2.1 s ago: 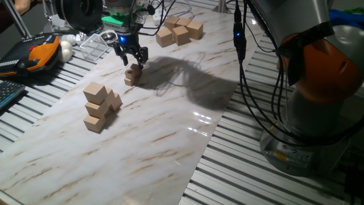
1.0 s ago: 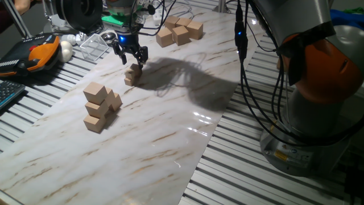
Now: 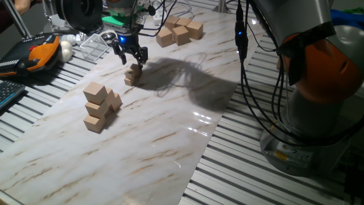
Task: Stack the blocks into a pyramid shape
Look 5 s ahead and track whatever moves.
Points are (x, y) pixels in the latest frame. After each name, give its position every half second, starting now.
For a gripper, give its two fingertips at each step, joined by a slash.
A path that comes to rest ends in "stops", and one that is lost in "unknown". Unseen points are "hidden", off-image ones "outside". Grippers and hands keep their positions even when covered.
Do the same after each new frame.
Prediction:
gripper: (125, 63)/(139, 68) (125, 62)/(140, 67) (126, 57)/(141, 61) (127, 56)/(142, 60) (127, 57)/(142, 61) (129, 56)/(141, 58) (132, 56)/(137, 57) (134, 56)/(134, 56) (135, 56)/(135, 56) (137, 54)/(137, 54) (138, 53)/(140, 53)

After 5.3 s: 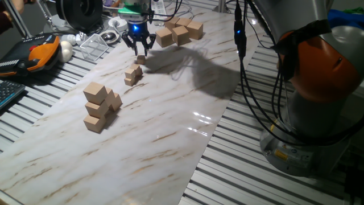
small wooden cube: (141, 59) (141, 59) (141, 59) (141, 59) (141, 59) (141, 59) (141, 56) (138, 51) (135, 52) (133, 56) (131, 60)
gripper: (137, 54)/(143, 54) (133, 53)/(146, 55) (129, 53)/(149, 55) (132, 56)/(147, 58) (133, 57)/(148, 59) (136, 59)/(146, 61) (137, 57)/(144, 58) (134, 51)/(141, 52) (131, 49)/(137, 50) (129, 55)/(136, 57) (128, 59)/(135, 61)

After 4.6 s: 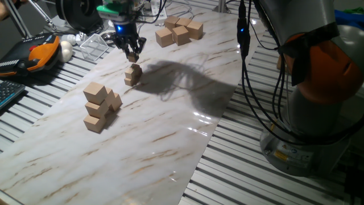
small wooden cube: (133, 57) (131, 60) (131, 63) stops
gripper: (129, 57)/(136, 58) (128, 60)/(134, 62) (127, 62)/(134, 64) stops

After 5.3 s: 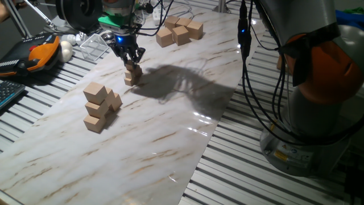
gripper: (127, 64)/(133, 66) (125, 63)/(135, 67) (123, 59)/(138, 63) (124, 55)/(139, 58) (124, 52)/(140, 54) (127, 52)/(139, 53) (133, 50)/(136, 50) (135, 45)/(135, 45) stops

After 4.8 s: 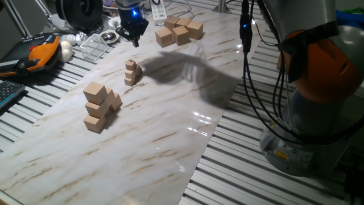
gripper: (135, 45)/(135, 45) (136, 45)/(136, 45) (136, 45)/(136, 45) (136, 45)/(136, 45) (136, 46)/(136, 46) (136, 46)/(136, 46) (136, 46)/(136, 46) (138, 49)/(138, 49) (140, 51)/(140, 51) stops

